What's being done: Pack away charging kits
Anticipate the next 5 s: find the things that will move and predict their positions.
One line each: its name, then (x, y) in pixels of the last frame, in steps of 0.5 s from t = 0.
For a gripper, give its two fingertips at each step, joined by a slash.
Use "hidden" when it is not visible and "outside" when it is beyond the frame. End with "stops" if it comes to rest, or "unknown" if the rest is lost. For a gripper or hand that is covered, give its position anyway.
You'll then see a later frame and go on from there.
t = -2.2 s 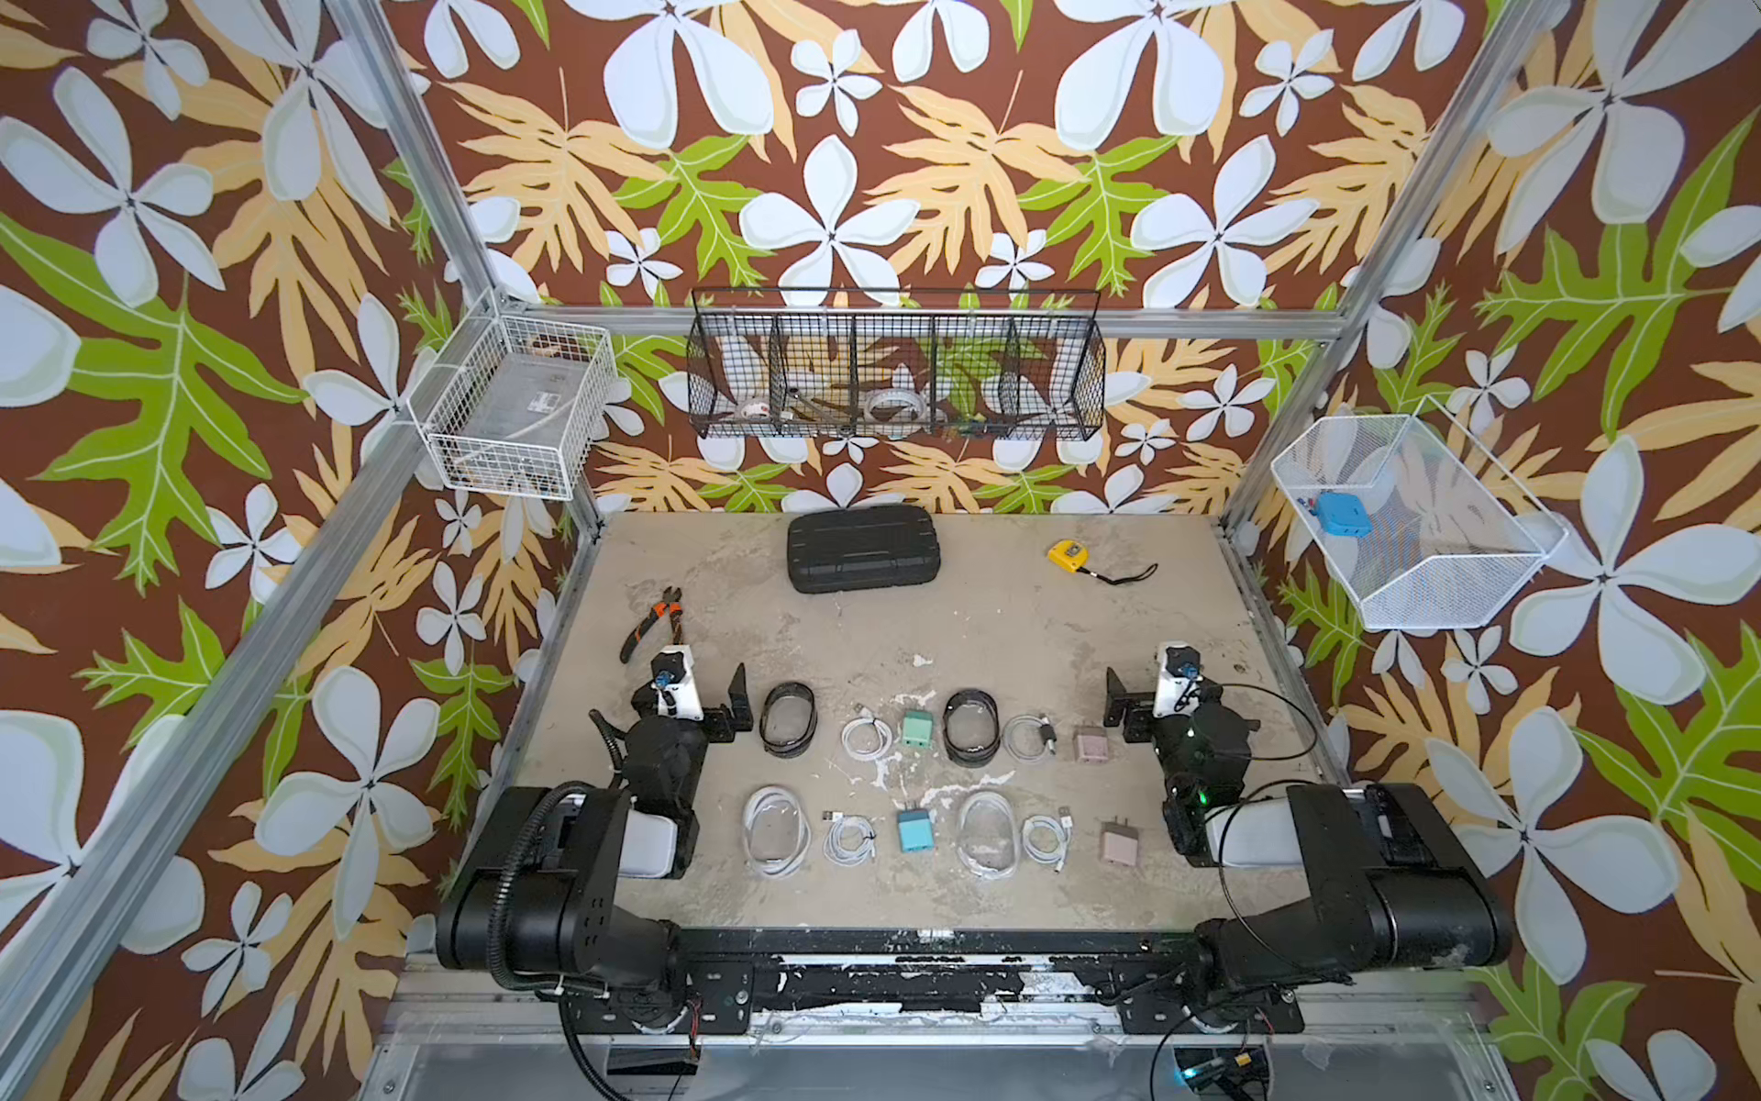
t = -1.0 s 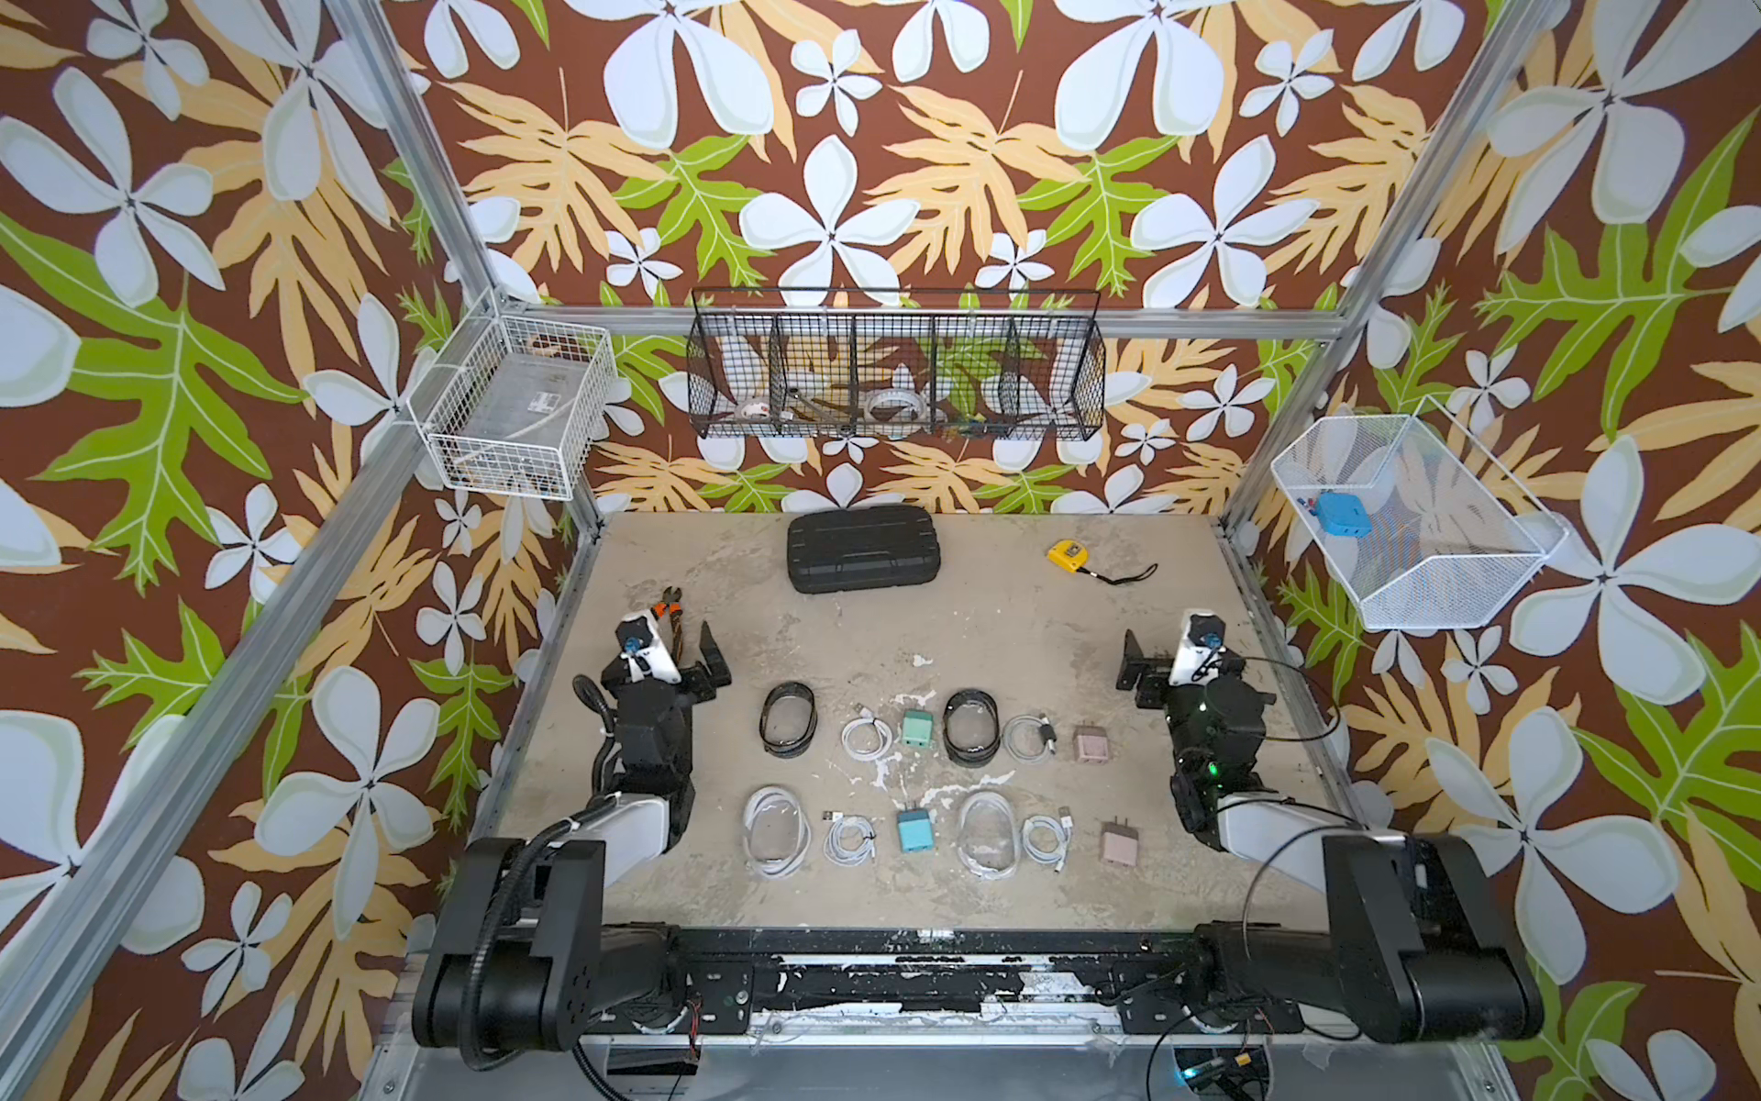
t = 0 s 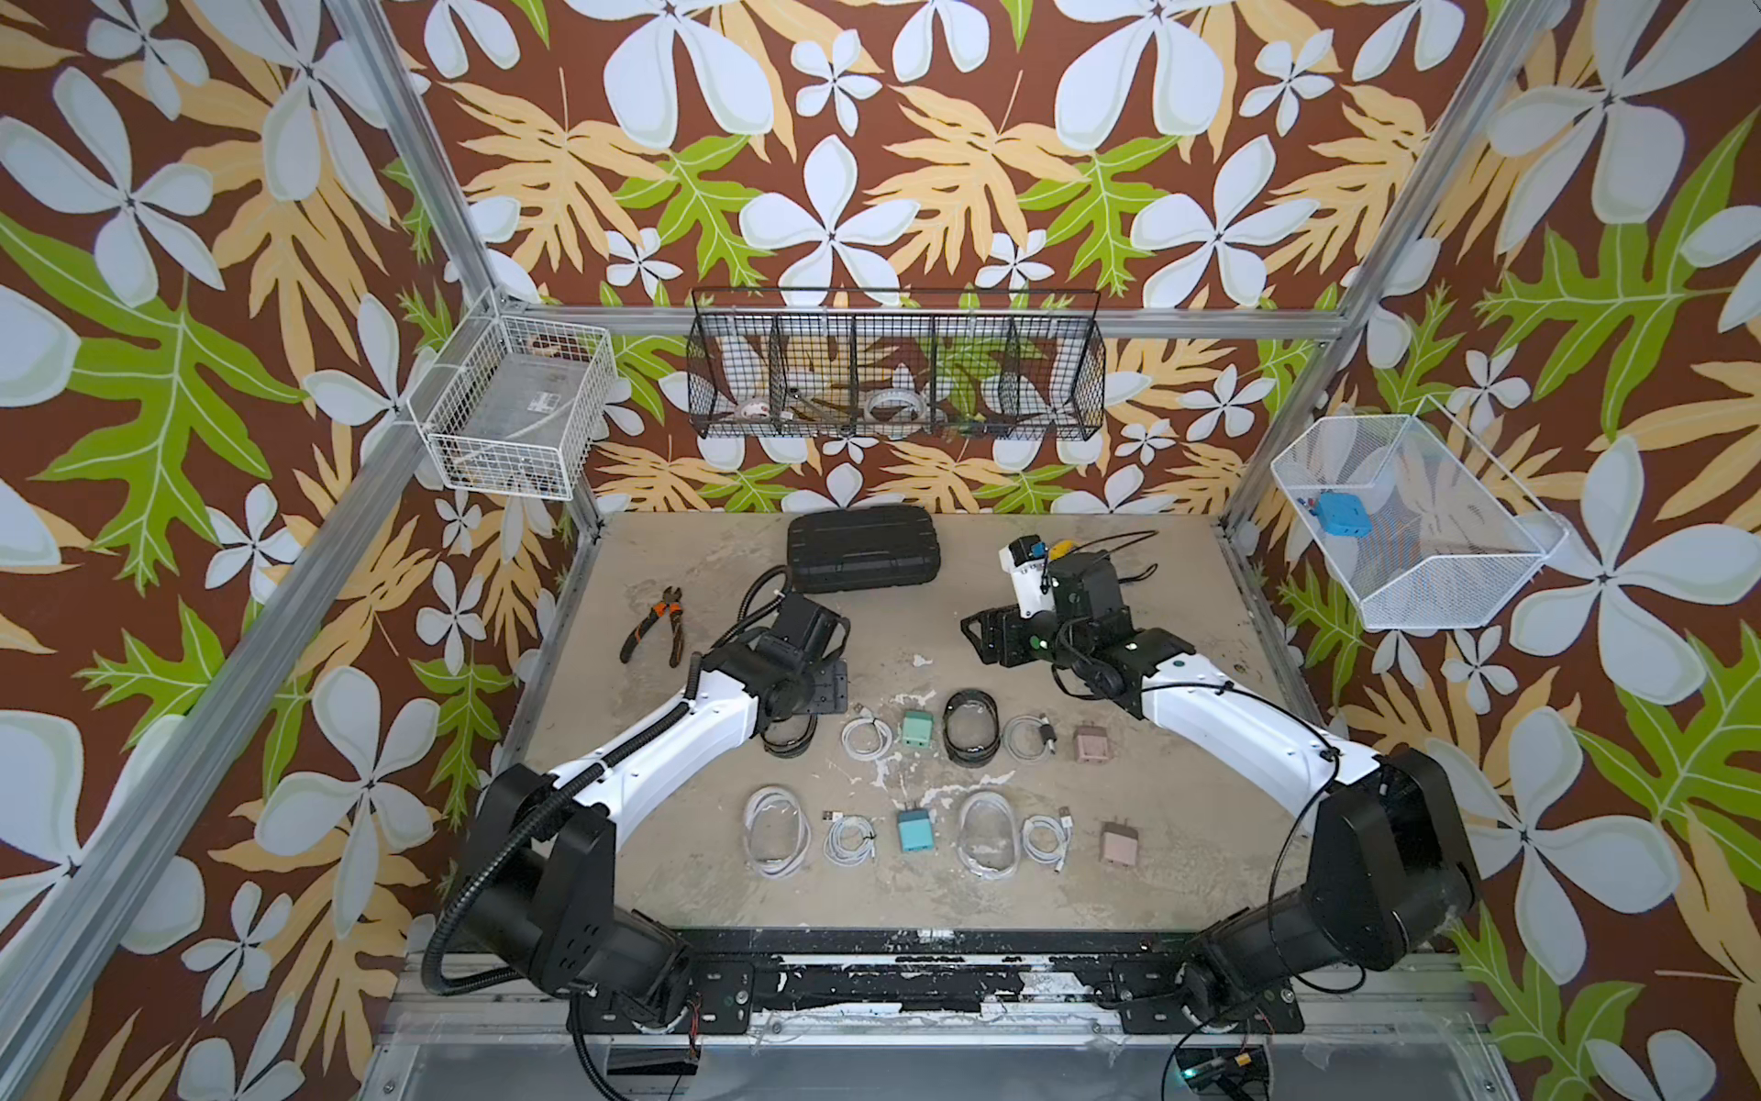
clear pouch with coiled black cable: (787, 718) (787, 718) (787, 718) (779, 720) (770, 723) (770, 727) (784, 732) (795, 731) (799, 728) (807, 726) (822, 726)
robot's left gripper: (775, 688)/(835, 686) (781, 699)/(831, 707) (774, 715)/(815, 725) (784, 715)/(813, 722) (788, 714)/(791, 714) (779, 717)/(782, 717) (801, 724)/(804, 724) (805, 719)/(808, 719) (806, 711)/(809, 711) (809, 710)/(812, 710) (824, 707)/(826, 707)
robot's right gripper: (965, 624)/(1007, 615) (968, 645)/(1010, 635) (965, 648)/(1006, 638) (965, 648)/(1005, 638) (965, 646)/(1002, 636) (881, 696)/(896, 688) (863, 738)/(885, 729) (864, 729)/(888, 718) (874, 734)/(885, 729) (885, 703)/(886, 703) (865, 707)/(866, 706)

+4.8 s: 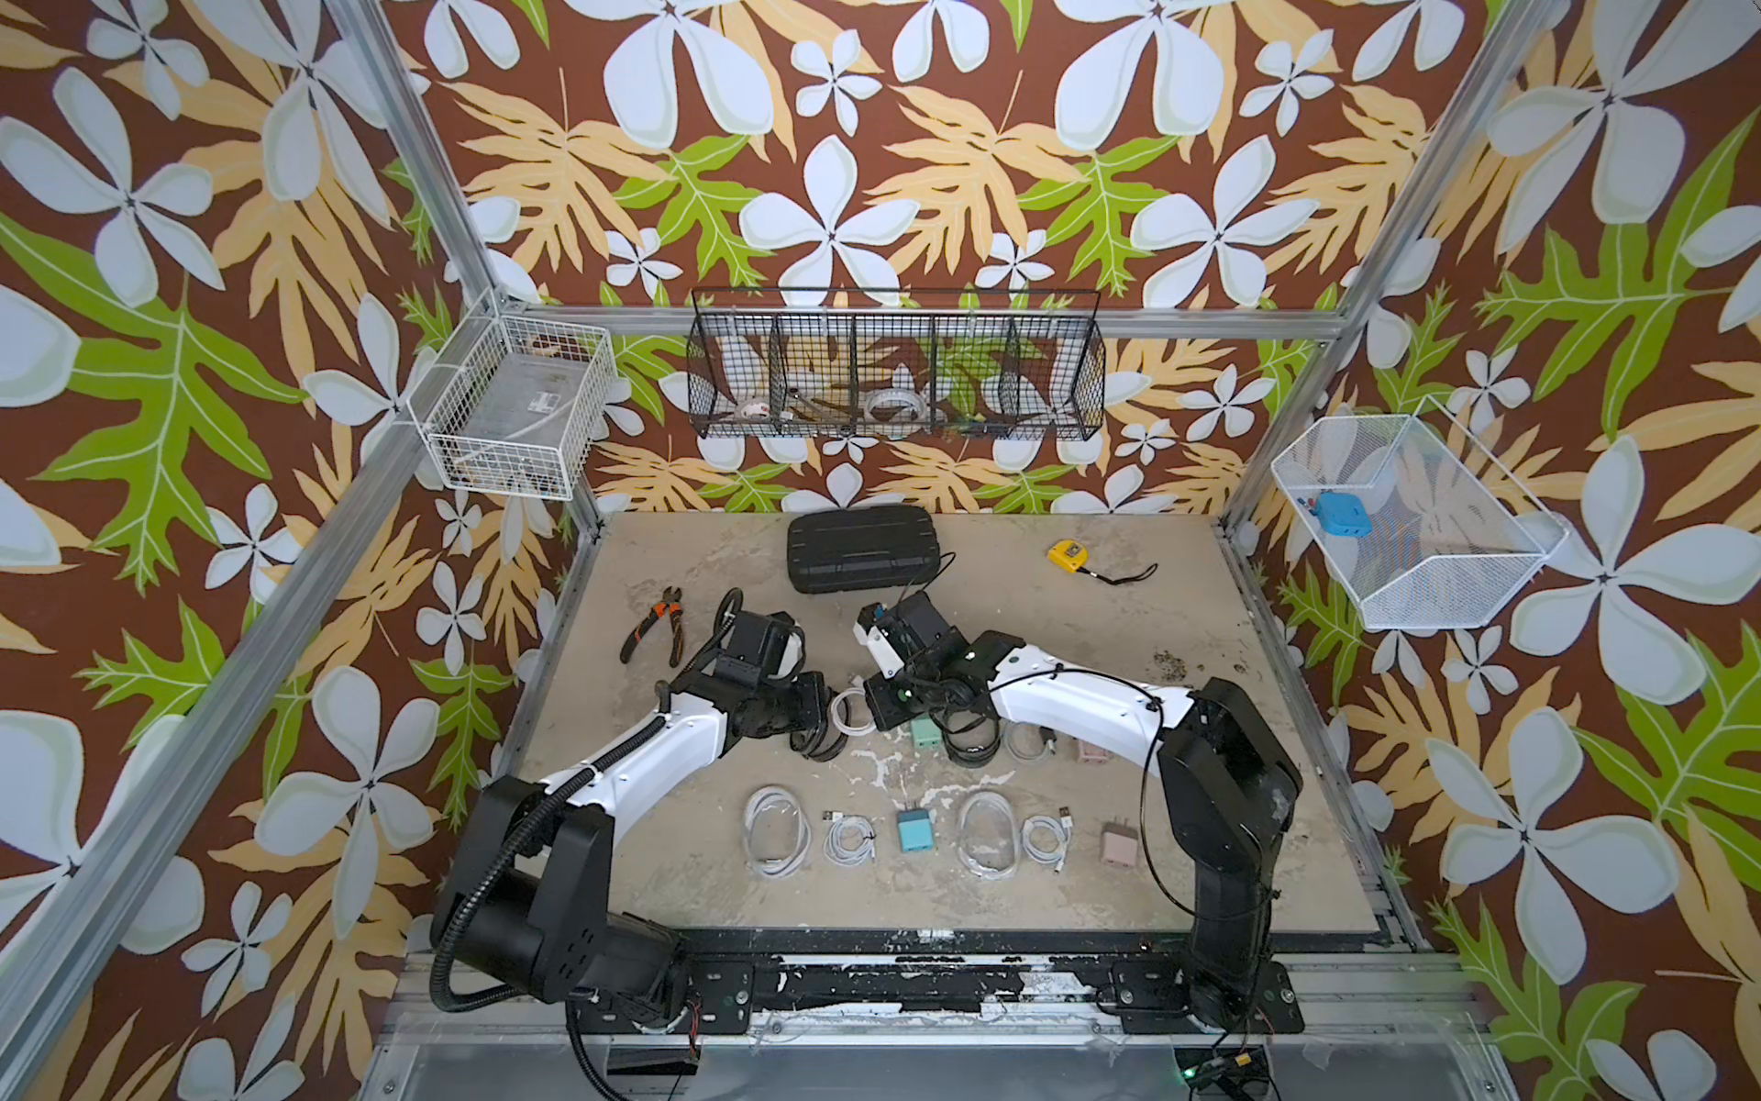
robot's right gripper: (870, 702)/(871, 701) (873, 727)/(875, 727) (858, 717)/(859, 716) (861, 728)/(863, 727) (867, 727)/(868, 726) (863, 741)/(864, 740) (862, 742)/(863, 742) (852, 723)/(875, 710) (843, 733)/(850, 728) (843, 739)/(849, 735) (833, 722)/(838, 719)

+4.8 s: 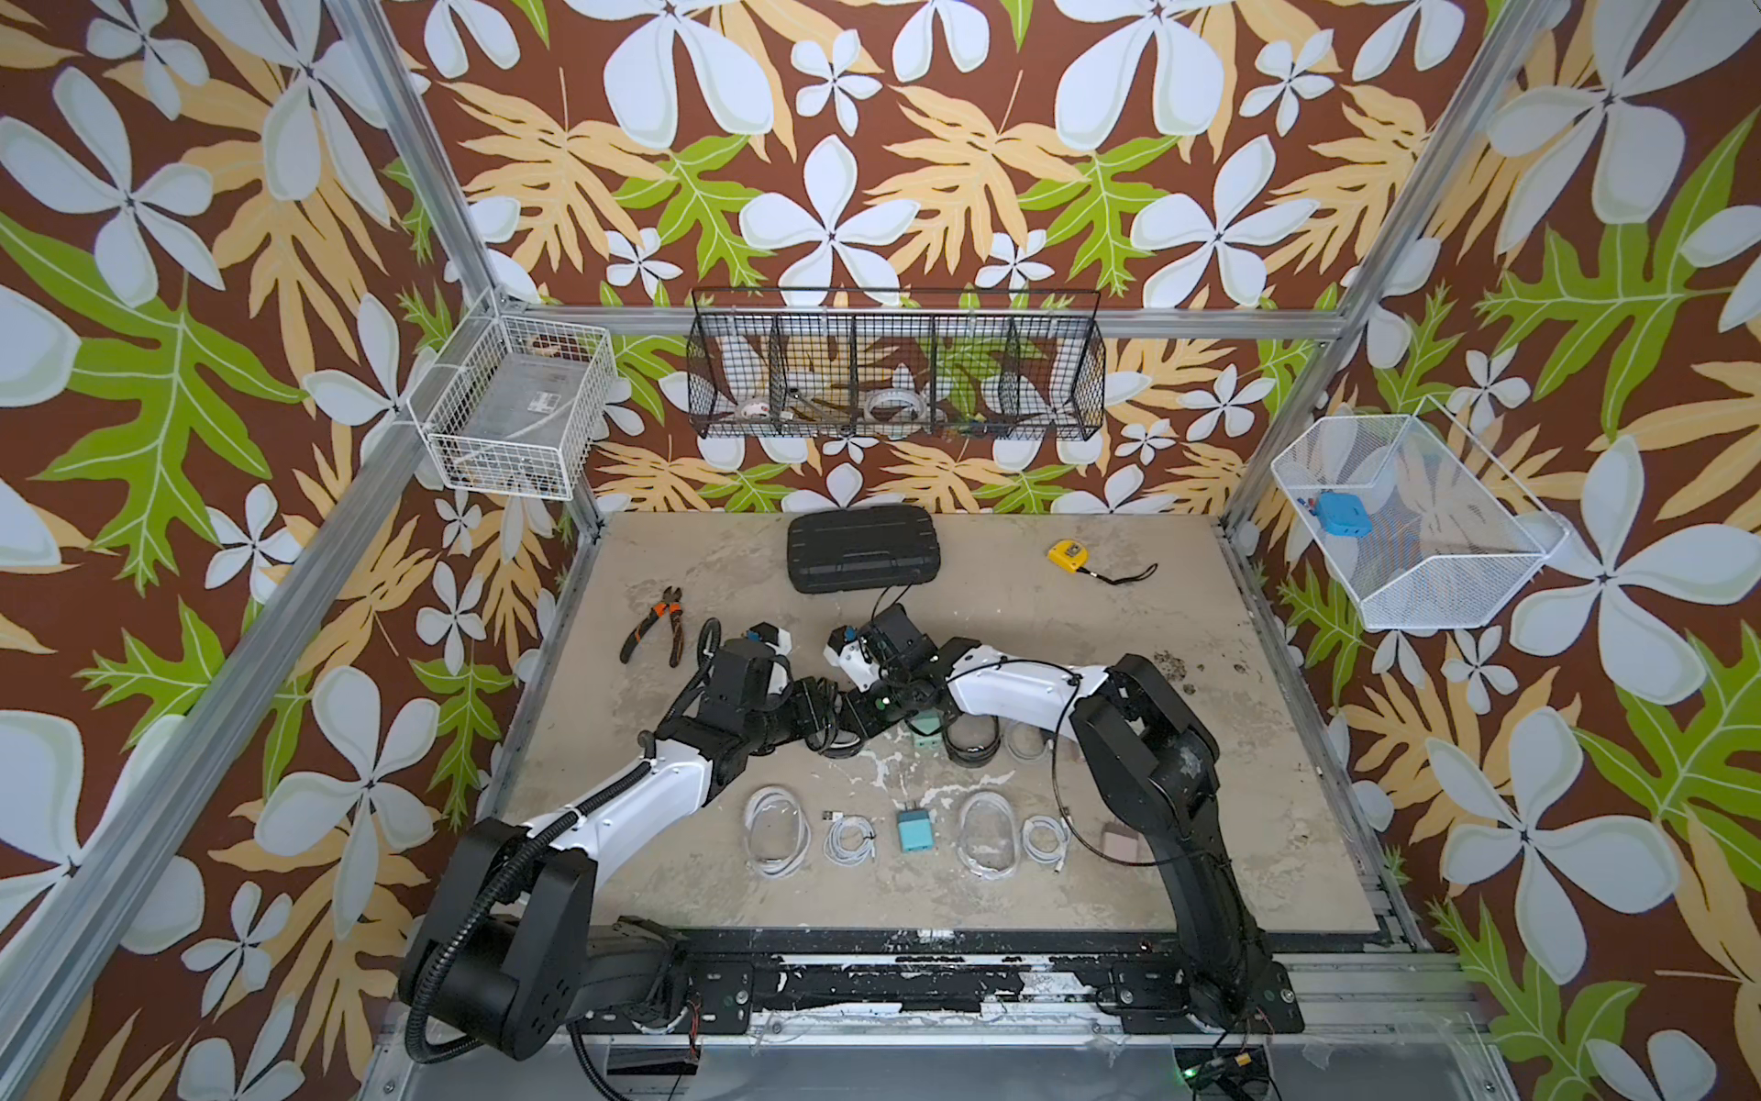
mint green charger: (925, 729) (925, 729) (925, 729) (924, 728) (922, 725) (871, 698) (862, 722) (854, 740) (846, 737) stops
robot's right gripper: (840, 725)/(846, 722) (832, 713)/(846, 706) (889, 714)/(925, 700) (902, 734)/(941, 718) (910, 734)/(928, 726) (853, 700)/(872, 693) (842, 727)/(859, 721) (836, 724)/(864, 716) (849, 740)/(863, 736) (869, 724)/(889, 720) (844, 720)/(866, 713)

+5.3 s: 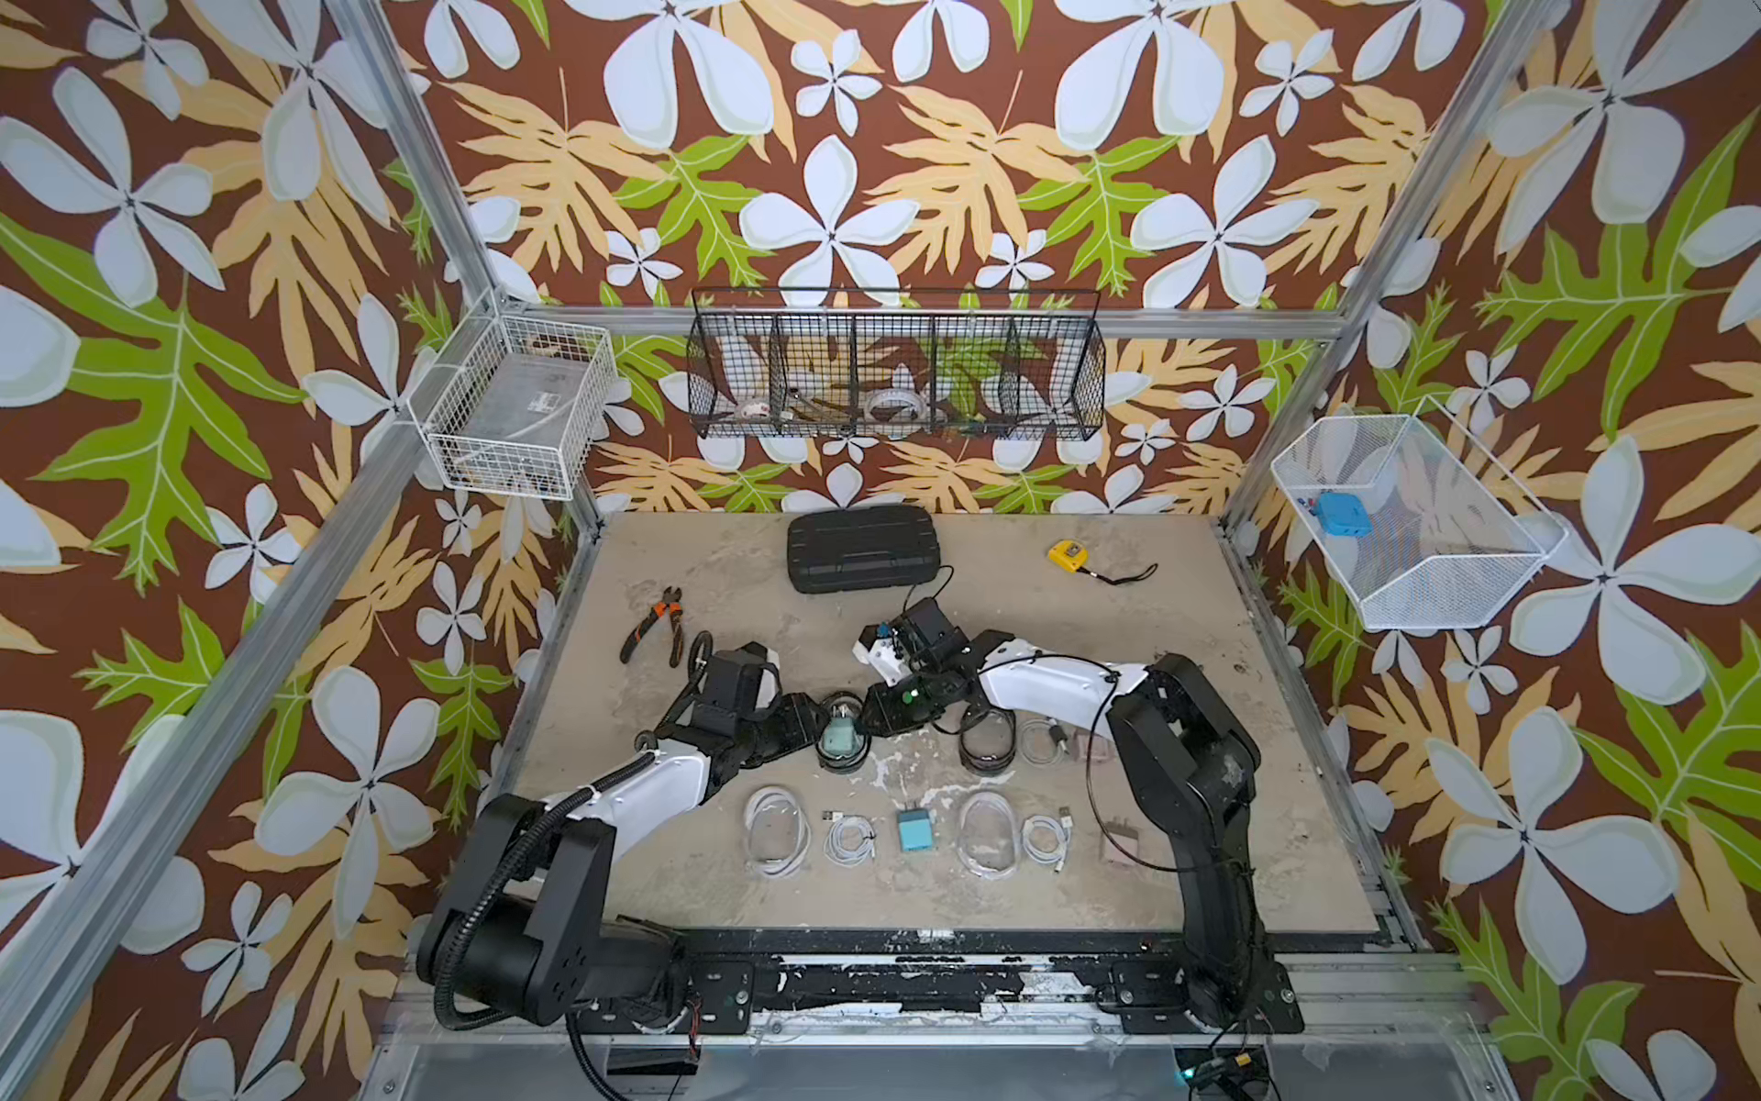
clear pouch with coiled black cable: (842, 732) (845, 732) (845, 729) (846, 728) (849, 727) (848, 718) (845, 695) (843, 663) (842, 633) stops
small coiled white cable: (839, 735) (845, 735) (845, 732) (846, 728) (849, 727) (848, 720) (845, 698) (843, 666) (842, 636) stops
mint green charger: (839, 735) (845, 735) (848, 729) (849, 729) (852, 729) (848, 721) (840, 696) (835, 662) (831, 630) stops
robot's left gripper: (802, 728)/(829, 716) (805, 746)/(836, 731) (818, 740)/(847, 726) (834, 738)/(858, 722) (843, 732)/(859, 720) (843, 730)/(853, 721) (839, 699)/(847, 688) (826, 652)/(831, 636) (838, 641)/(842, 623) stops
robot's right gripper: (857, 730)/(866, 728) (867, 745)/(871, 744) (869, 736)/(873, 735) (867, 737)/(871, 735) (872, 733)/(877, 730) (866, 719)/(880, 709) (893, 715)/(909, 704) (860, 692)/(876, 678) (838, 671)/(854, 661) (850, 679)/(862, 673) (831, 666)/(845, 659)

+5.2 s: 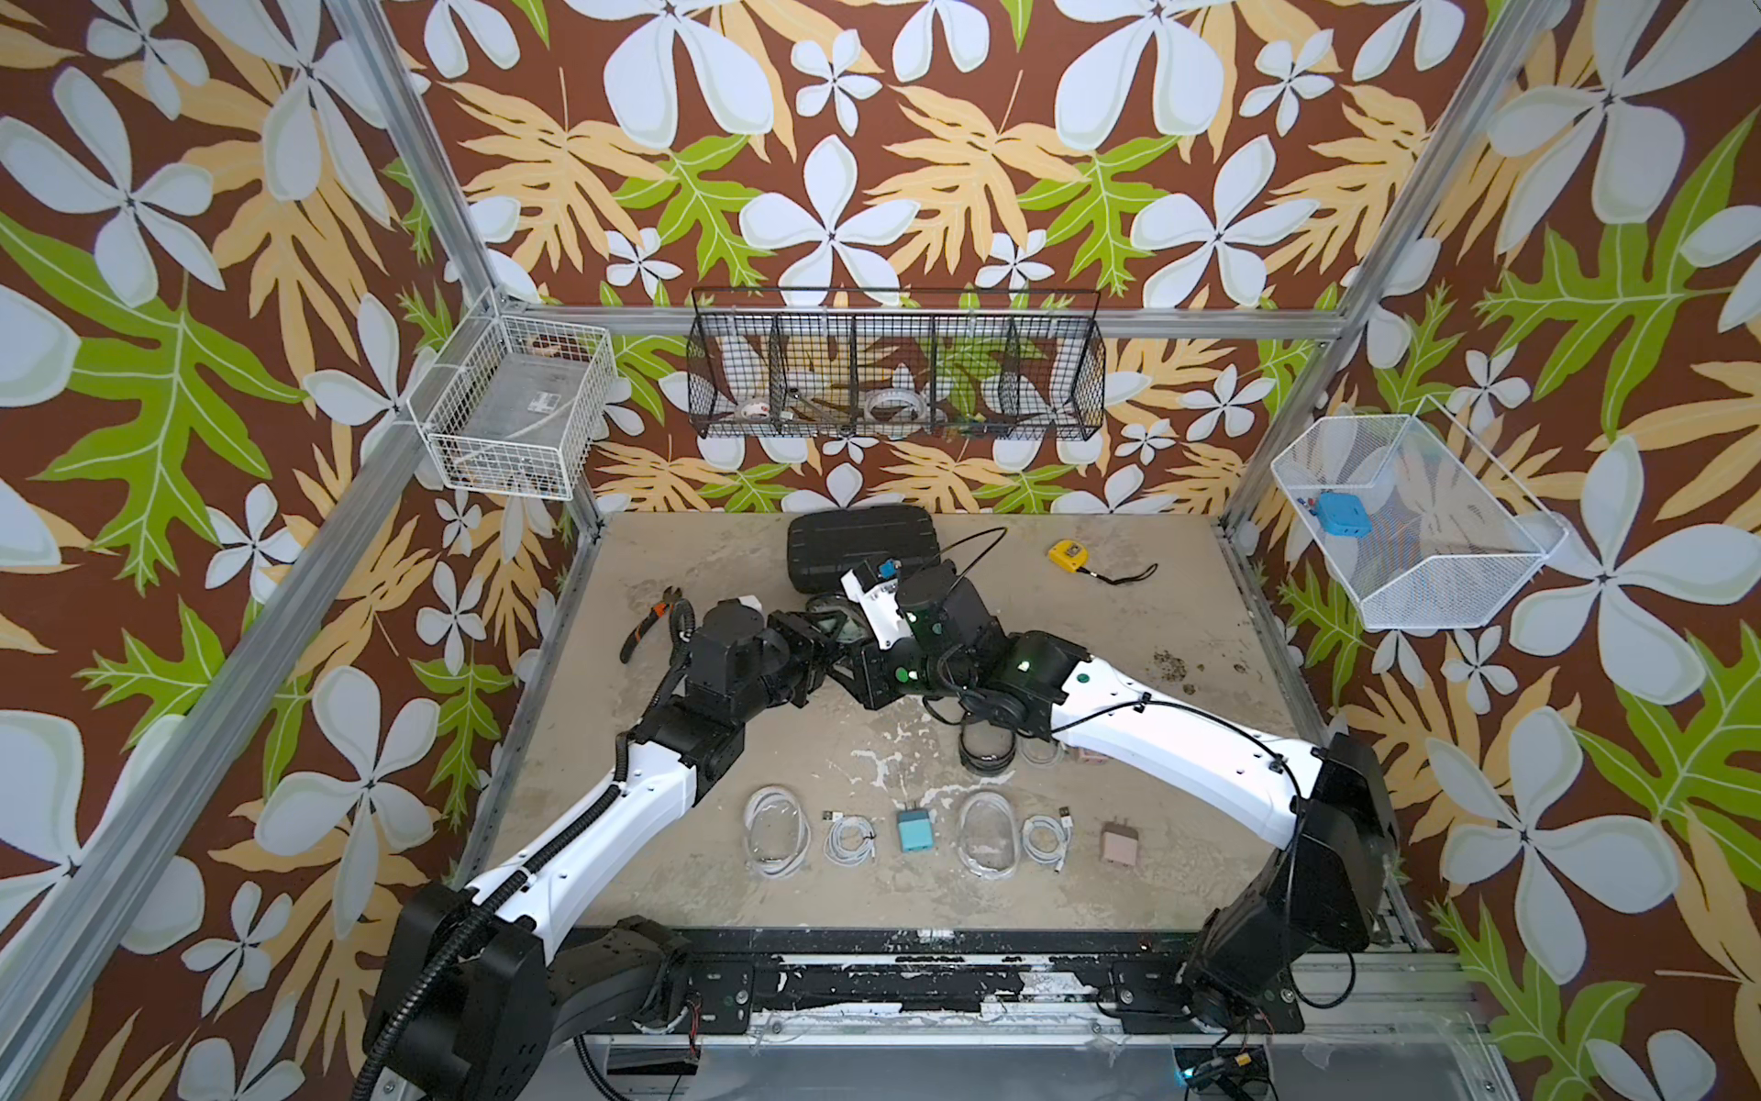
robot's right gripper: (826, 665)/(841, 659) (832, 661)/(847, 655) (829, 648)/(845, 644) (840, 655)/(841, 654) (858, 656)/(858, 656) (877, 658)/(877, 658) (873, 667)/(873, 667) (871, 671)/(872, 671) (873, 708)/(880, 700) (853, 683)/(864, 670) (843, 662)/(854, 654)

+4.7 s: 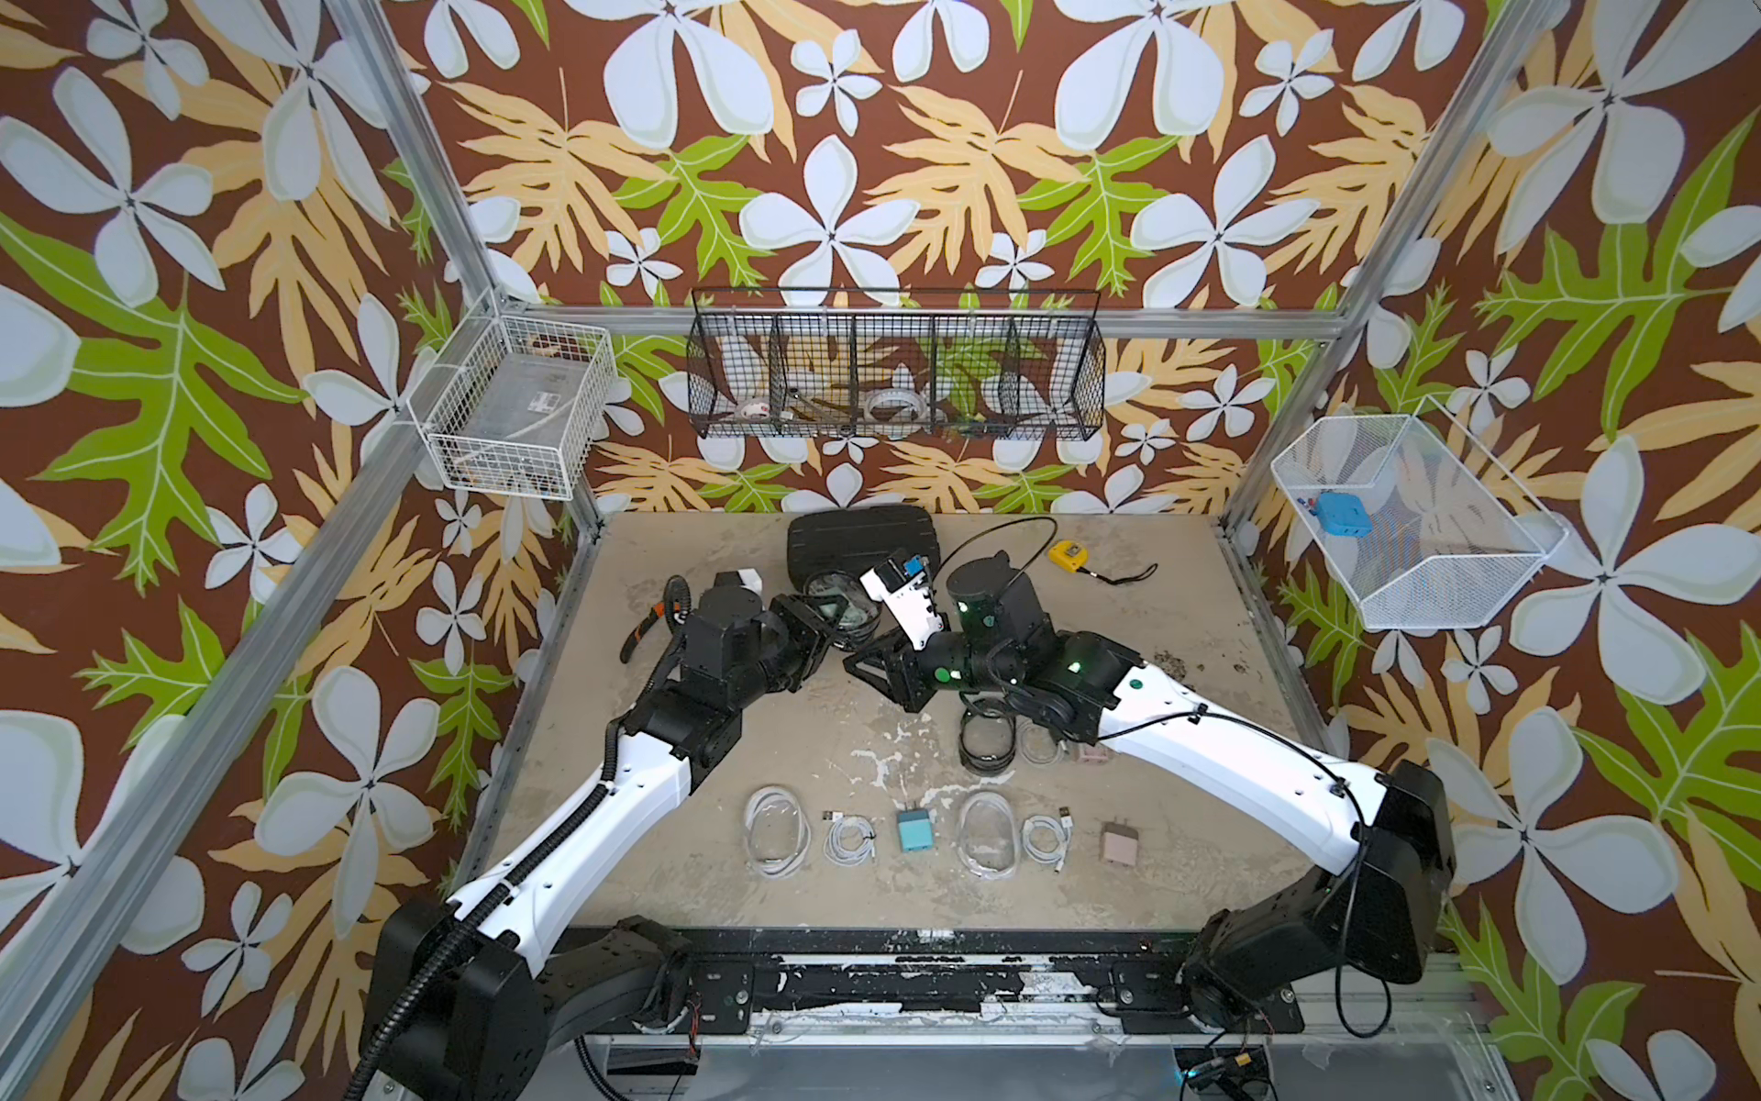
clear pouch with coiled black cable: (842, 611) (839, 611) (839, 611) (839, 611) (836, 611) (831, 610) (830, 609) (834, 611) (839, 617) (864, 617) (882, 656)
small coiled white cable: (842, 614) (839, 614) (839, 614) (839, 614) (836, 614) (831, 613) (830, 612) (834, 614) (839, 619) (864, 622) (882, 661)
mint green charger: (831, 608) (828, 608) (828, 608) (828, 608) (825, 608) (821, 607) (819, 606) (823, 608) (828, 614) (856, 611) (879, 650)
robot's left gripper: (836, 617)/(843, 600) (836, 617)/(843, 600) (833, 617)/(840, 600) (832, 616)/(839, 600) (832, 616)/(839, 600) (829, 614)/(836, 598) (822, 615)/(830, 599) (827, 617)/(835, 601) (829, 619)/(837, 604) (861, 620)/(871, 609) (882, 663)/(889, 658)
robot's right gripper: (845, 666)/(855, 656) (844, 653)/(854, 647) (837, 647)/(838, 646) (872, 659)/(872, 659) (837, 659)/(848, 652) (830, 646)/(843, 641) (821, 651)/(829, 647) (845, 646)/(846, 646) (881, 654)/(883, 653) (905, 622)/(905, 621) (939, 583)/(940, 582)

